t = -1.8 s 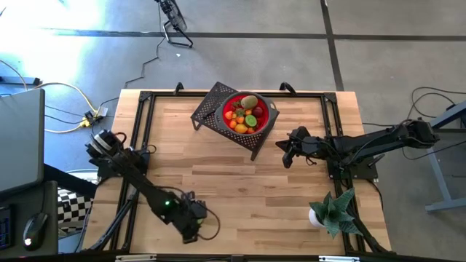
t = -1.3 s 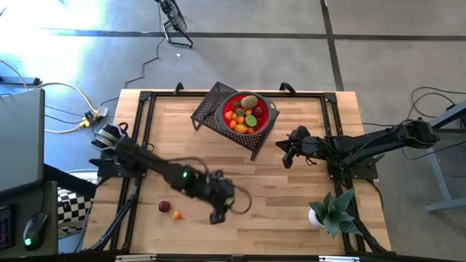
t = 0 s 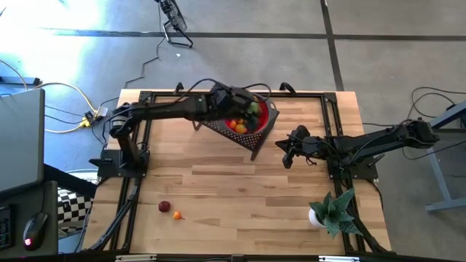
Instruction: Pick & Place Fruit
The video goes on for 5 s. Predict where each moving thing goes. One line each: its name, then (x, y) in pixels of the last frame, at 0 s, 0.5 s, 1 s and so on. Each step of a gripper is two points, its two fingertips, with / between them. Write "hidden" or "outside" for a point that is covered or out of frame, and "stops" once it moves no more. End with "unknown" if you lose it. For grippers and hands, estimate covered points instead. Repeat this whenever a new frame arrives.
kiwi half: (253, 108) (254, 111) (256, 113) (257, 115) (260, 115) (262, 114) (264, 114) (264, 115) (260, 116) (251, 118) (250, 120)
robot's left gripper: (253, 105)/(260, 114) (257, 111)/(264, 121) (257, 111)/(264, 121) (258, 109)/(265, 119) (261, 107)/(268, 116) (260, 108)/(267, 118) (259, 105)/(268, 118) (259, 106)/(269, 120) (257, 104)/(265, 119) (253, 104)/(261, 119) (243, 106)/(253, 121)

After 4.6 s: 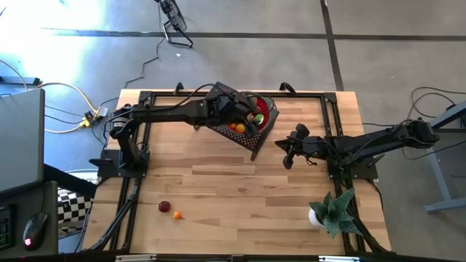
robot's left gripper: (252, 105)/(260, 120) (244, 108)/(253, 124) (232, 122)/(239, 140) (230, 132)/(235, 151) (230, 132)/(235, 151) (230, 132)/(235, 151) (230, 134)/(237, 151) (230, 134)/(237, 150) (230, 134)/(238, 150) (230, 135)/(238, 150) (233, 137)/(237, 147)

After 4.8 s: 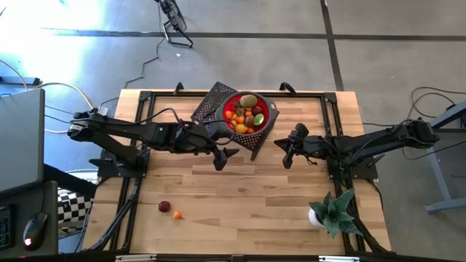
robot's left gripper: (232, 134)/(239, 150) (235, 140)/(236, 143) (236, 142)/(236, 143) (236, 138)/(241, 152) (232, 138)/(237, 155) (232, 138)/(237, 155) (222, 138)/(227, 154) (185, 164)/(193, 177) (159, 181)/(173, 190) (156, 199)/(170, 204) (157, 202)/(170, 207)
robot's right gripper: (274, 142)/(274, 142) (274, 142)/(274, 142) (274, 142)/(274, 142) (274, 142)/(274, 142) (274, 142)/(274, 142) (273, 149)/(273, 149) (272, 153)/(274, 145) stops

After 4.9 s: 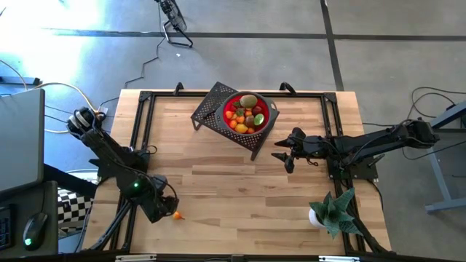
dark red plum: hidden hidden hidden hidden hidden hidden hidden (182, 188) (192, 175) (206, 163) (211, 161)
robot's left gripper: (157, 201)/(171, 207) (156, 202)/(170, 208) (158, 202)/(171, 209) (159, 202)/(171, 210) (160, 203)/(170, 209) (160, 203)/(169, 209) (169, 198)/(176, 203) (183, 185)/(188, 191) (191, 170)/(194, 175) (210, 159)/(212, 165) (213, 158)/(215, 164)
robot's right gripper: (271, 153)/(274, 144) (271, 153)/(274, 144) (271, 153)/(274, 144) (271, 153)/(274, 144) (271, 153)/(274, 144) (271, 153)/(274, 144) (271, 153)/(274, 144) (271, 153)/(274, 144) (270, 155)/(272, 145) (269, 161)/(268, 148) (240, 169)/(241, 155)

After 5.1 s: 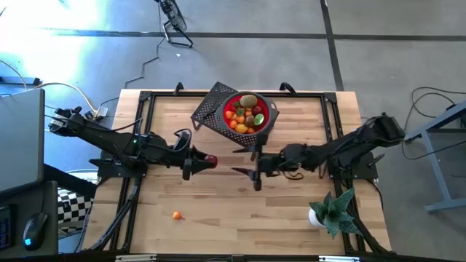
dark red plum: (211, 162) (211, 162) (211, 163) (210, 164) (210, 164) (211, 165) (211, 168) (214, 163) (226, 141) (235, 126) (238, 119)
robot's left gripper: (213, 158)/(215, 164) (213, 159)/(215, 165) (213, 159)/(215, 165) (213, 159)/(214, 166) (213, 159)/(214, 166) (213, 159)/(214, 167) (213, 159)/(214, 171) (206, 147)/(203, 163) (205, 145)/(203, 162) (205, 147)/(204, 164) (208, 150)/(207, 166)
robot's right gripper: (235, 167)/(235, 153) (217, 175)/(218, 153) (209, 179)/(208, 157) (209, 175)/(208, 159) (209, 173)/(208, 161) (209, 173)/(208, 161) (209, 175)/(209, 163) (210, 170)/(210, 158) (222, 145)/(224, 133) (235, 124)/(238, 113) (235, 121)/(237, 111)

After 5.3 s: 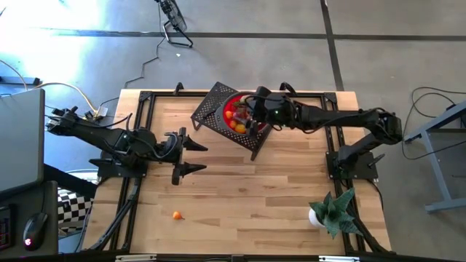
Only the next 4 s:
robot's left gripper: (208, 149)/(207, 166) (208, 149)/(207, 166) (208, 152)/(207, 167) (202, 174)/(201, 188) (193, 197)/(191, 214) (192, 214)/(191, 229) (178, 210)/(179, 224) stops
robot's right gripper: (236, 117)/(240, 105) (238, 130)/(241, 114) (241, 149)/(241, 144) (244, 164)/(244, 162) (240, 171)/(240, 170) (234, 176)/(234, 174) stops

